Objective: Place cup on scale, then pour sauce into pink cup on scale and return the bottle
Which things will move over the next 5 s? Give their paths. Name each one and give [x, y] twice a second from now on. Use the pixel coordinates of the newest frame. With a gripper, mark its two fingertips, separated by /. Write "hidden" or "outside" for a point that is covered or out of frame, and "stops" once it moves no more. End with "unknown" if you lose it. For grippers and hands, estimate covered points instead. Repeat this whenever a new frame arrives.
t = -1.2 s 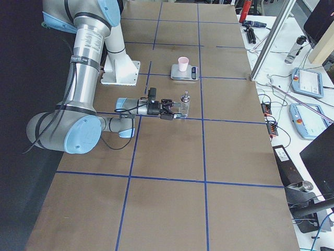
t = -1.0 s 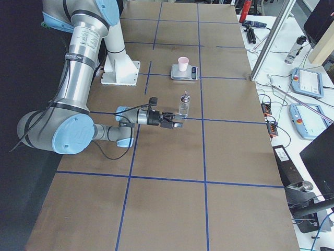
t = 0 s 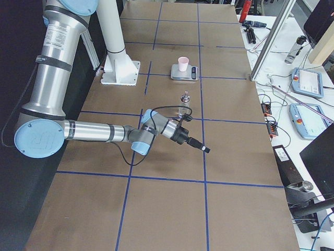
robot's right gripper: [205, 149]/[210, 152] [212, 159]/[220, 167] [204, 157]/[209, 172] [186, 169]/[185, 188] [177, 171]/[176, 190] [179, 165]/[179, 184] stops

